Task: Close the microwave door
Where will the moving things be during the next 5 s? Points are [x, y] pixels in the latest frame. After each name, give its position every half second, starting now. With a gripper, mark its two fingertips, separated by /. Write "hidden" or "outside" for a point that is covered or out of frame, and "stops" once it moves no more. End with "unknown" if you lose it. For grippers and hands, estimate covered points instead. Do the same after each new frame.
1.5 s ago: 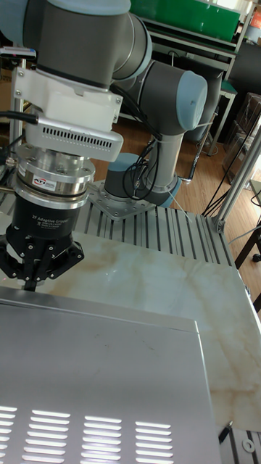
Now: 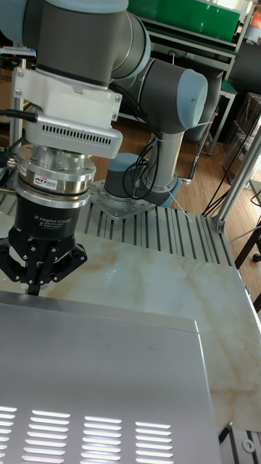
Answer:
black two-finger gripper: [30, 302]/[34, 303] [30, 300]/[34, 301] [29, 298]/[34, 299] [29, 296]/[33, 296] [32, 289]/[36, 290] [34, 282]/[39, 283] [45, 278]/[49, 279] [57, 275]/[62, 276] [67, 273]/[71, 273] [71, 269]/[75, 270] [72, 259]/[77, 260]

